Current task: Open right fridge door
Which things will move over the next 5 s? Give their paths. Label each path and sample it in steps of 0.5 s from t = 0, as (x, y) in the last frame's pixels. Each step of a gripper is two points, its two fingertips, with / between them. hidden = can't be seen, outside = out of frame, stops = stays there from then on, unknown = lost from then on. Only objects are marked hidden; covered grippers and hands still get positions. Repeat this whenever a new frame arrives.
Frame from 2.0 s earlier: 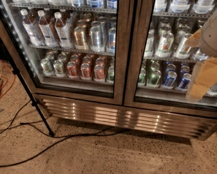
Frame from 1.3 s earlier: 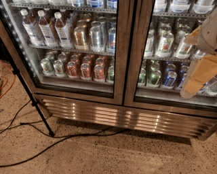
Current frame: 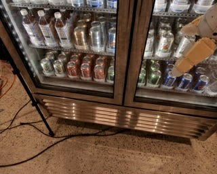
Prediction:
robot gripper: (174, 74)/(182, 31) (168, 66)/(178, 25) (163, 57)/(174, 19) (159, 53)/(168, 16) (155, 52)/(163, 14) (146, 44)/(154, 6) (140, 34)/(147, 4) (139, 29)/(146, 3) (142, 27)/(151, 3) (142, 27)/(150, 5) (141, 28)/(150, 7)

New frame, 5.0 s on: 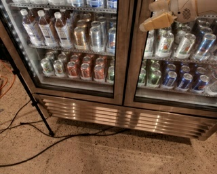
robot gripper: (141, 28)/(150, 7) (137, 28)/(148, 7) (132, 27)/(140, 5) (133, 22)/(139, 5) (135, 18)/(139, 6) (138, 13)/(139, 6) (139, 11)/(139, 6) (139, 11)/(139, 6) (139, 10)/(140, 6) (140, 10)/(140, 6) (140, 10)/(141, 7)

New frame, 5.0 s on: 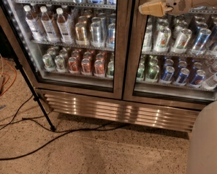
robot gripper: (140, 10)/(141, 7) (135, 13)/(137, 8) (136, 13)/(138, 8) (136, 13)/(138, 8) (137, 11)/(139, 7) (139, 9)/(141, 6) (141, 8)/(143, 5) (143, 7)/(144, 4) stops

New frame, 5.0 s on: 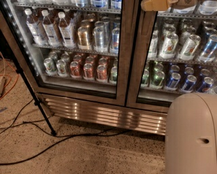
robot gripper: (143, 6)/(144, 3) (143, 7)/(144, 3) (142, 7)/(144, 4) (142, 7)/(143, 4) (142, 7)/(143, 4) (141, 7)/(143, 4) (141, 7)/(143, 4) (141, 9)/(142, 3) (139, 15)/(142, 2) (140, 16)/(142, 1) (140, 17)/(142, 1)

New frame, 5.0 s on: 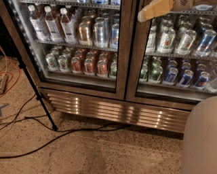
robot gripper: (140, 17)/(142, 1) (138, 16)/(141, 1) (136, 15)/(140, 1) (131, 12)/(139, 1) (132, 9)/(137, 3) (134, 6)/(137, 3) (135, 6)/(137, 3) stops

